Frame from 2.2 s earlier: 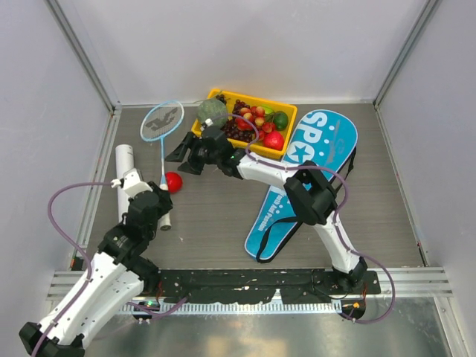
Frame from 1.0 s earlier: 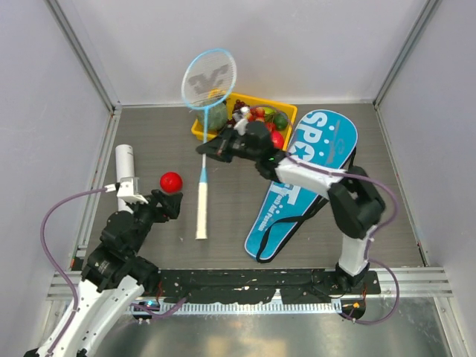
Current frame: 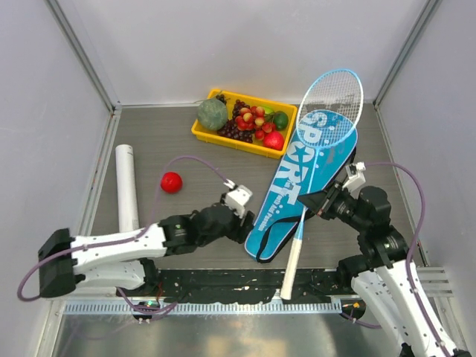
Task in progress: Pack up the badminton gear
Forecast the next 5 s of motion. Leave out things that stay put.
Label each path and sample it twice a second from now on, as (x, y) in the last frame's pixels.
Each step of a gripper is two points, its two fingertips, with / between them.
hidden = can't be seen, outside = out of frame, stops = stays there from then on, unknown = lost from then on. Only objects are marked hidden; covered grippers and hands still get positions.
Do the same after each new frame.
blue badminton racket: (313, 174) (341, 178) (346, 182) (337, 190) (345, 189) (347, 191) (333, 206) (333, 212) (337, 208) (338, 208) (331, 215)
blue SPORT racket bag: (303, 178) (303, 178) (303, 178) (303, 178) (303, 178) (304, 178) (305, 175) (305, 175) (305, 175) (304, 174) (308, 169)
robot's left gripper: (240, 214)/(253, 226) (275, 235)/(287, 249) (279, 244)/(281, 246) (280, 226)/(282, 227) (281, 239)/(290, 250) (279, 241)/(279, 241) (282, 219)/(282, 219) (275, 228)/(289, 243) (270, 221)/(282, 236) (274, 226)/(276, 228) (279, 211)/(280, 211)
robot's right gripper: (299, 197)/(300, 198) (323, 207)/(325, 208) (327, 209)/(328, 209) (319, 215)/(321, 216) (328, 214)/(329, 214) (328, 215)/(329, 215) (319, 227)/(320, 227) (319, 230)/(321, 231) (322, 227)/(323, 228) (323, 226)/(324, 227) (318, 231)/(319, 232)

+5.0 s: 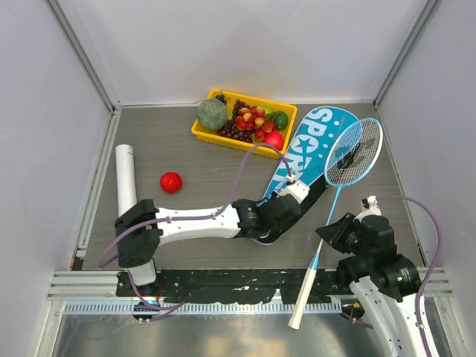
blue badminton racket: (331, 214) (327, 227) (319, 240) (307, 228) (298, 220) (303, 204) (312, 192) (320, 190) stops
blue SPORT racket bag: (308, 170) (307, 166) (312, 161) (311, 162) (309, 166) (308, 169) (310, 173) (316, 179) (318, 183) stops
robot's left gripper: (279, 213)/(279, 213) (277, 200)/(278, 200) (285, 188)/(286, 188) (285, 192)/(285, 192) (279, 202)/(280, 202) (276, 211)/(277, 211) (274, 215)/(275, 215) (278, 220)/(279, 220) (278, 220)/(278, 220) (278, 226)/(278, 226) (276, 224)/(276, 224)
robot's right gripper: (318, 231)/(319, 232) (314, 240)/(316, 241) (308, 248)/(309, 249) (295, 235)/(295, 237) (288, 221)/(288, 222) (296, 203)/(297, 204) (301, 193)/(302, 194) (307, 188)/(307, 190) (311, 186)/(311, 187) (313, 177)/(314, 187) (316, 188)/(326, 205)

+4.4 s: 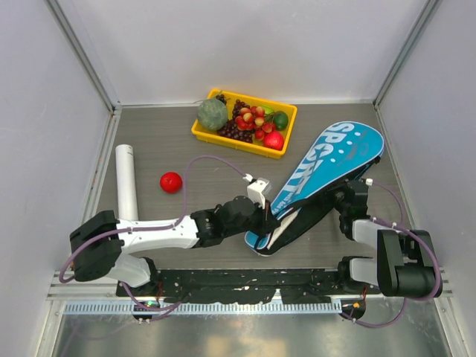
blue SPORT racket bag: (318, 184) (316, 185) (315, 185) (313, 185) (312, 187) (314, 189) (313, 165) (311, 120) (279, 146) (271, 172) (259, 164)
robot's left gripper: (280, 223)/(280, 223) (276, 224)/(276, 224) (274, 225)/(275, 225) (274, 226)/(274, 227) (272, 234)/(272, 234) (273, 239)/(273, 239) (271, 230)/(283, 236) (212, 166)/(230, 168) (146, 151)/(166, 136) (163, 166)/(176, 147) (155, 160)/(170, 138)
robot's right gripper: (312, 180)/(313, 187) (313, 186)/(322, 201) (328, 179)/(343, 198) (345, 171)/(361, 189) (342, 172)/(355, 191) (343, 181)/(344, 182) (348, 151)/(349, 151) (336, 99)/(338, 98) (285, 129)/(287, 128) (262, 167)/(262, 165) (246, 148)/(246, 147)

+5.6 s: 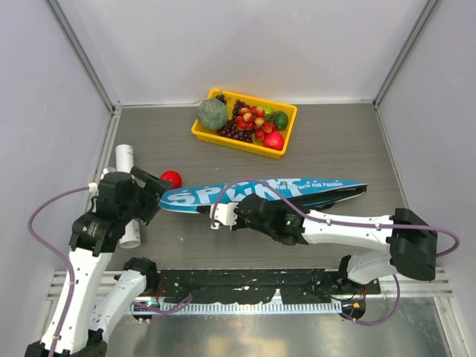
blue SPORT racket bag: (260, 196) (263, 196) (264, 201) (264, 200) (266, 200) (267, 201) stops
robot's left gripper: (159, 206)/(171, 183) (169, 221)/(180, 200) (180, 209)/(181, 206) (181, 207)/(182, 207) (183, 208)/(184, 207) stops
robot's right gripper: (238, 205)/(238, 204) (240, 206)/(240, 204) (242, 217)/(245, 205) (230, 238)/(235, 212) (223, 237)/(223, 232) (221, 238)/(226, 223) (215, 249)/(218, 241) (209, 241)/(216, 231) (235, 251)/(245, 237) (232, 233)/(233, 232) (250, 196)/(251, 196)

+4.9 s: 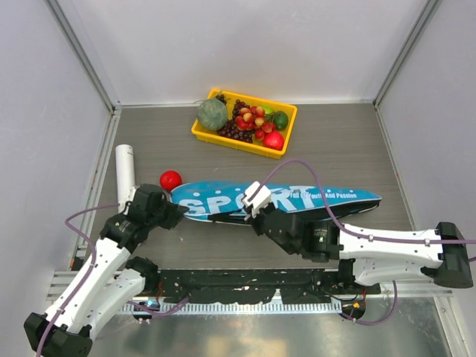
robot's left gripper: (185, 210)/(185, 209) (187, 210)/(188, 209) (189, 214)/(189, 213) (189, 214)/(189, 213) (188, 215)/(189, 214) (188, 215)/(188, 214) (188, 216)/(189, 215) (189, 216)/(189, 215) (189, 216)/(189, 215) (188, 213)/(188, 212) (183, 200)/(183, 199)
robot's right gripper: (246, 206)/(247, 205) (235, 197)/(242, 188) (228, 213)/(240, 203) (215, 239)/(224, 233) (215, 229)/(225, 226) (212, 227)/(223, 225) (213, 223)/(222, 222) (212, 225)/(220, 224) (214, 222)/(218, 222) (235, 223)/(236, 223) (269, 221)/(269, 221)

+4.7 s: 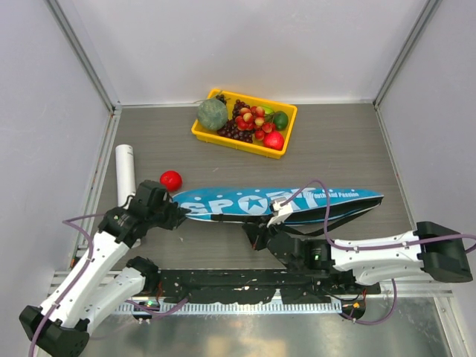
blue SPORT racket bag: (274, 206) (268, 192) (256, 177) (246, 170) (246, 170) (250, 174) (245, 174) (243, 175) stops
robot's left gripper: (188, 212)/(188, 211) (185, 193)/(185, 192) (178, 174)/(178, 173) (162, 170)/(162, 169) (171, 170)/(171, 169) (169, 171)/(169, 170) (164, 174)/(164, 174) (162, 175)/(163, 174) stops
robot's right gripper: (245, 224)/(246, 224) (286, 216)/(286, 216) (326, 199)/(327, 199) (366, 180)/(367, 180) (292, 189)/(293, 189) (286, 196)/(303, 197) (295, 190)/(314, 193) (289, 196)/(306, 197) (290, 197)/(301, 198) (298, 193)/(298, 193) (300, 190)/(306, 191)

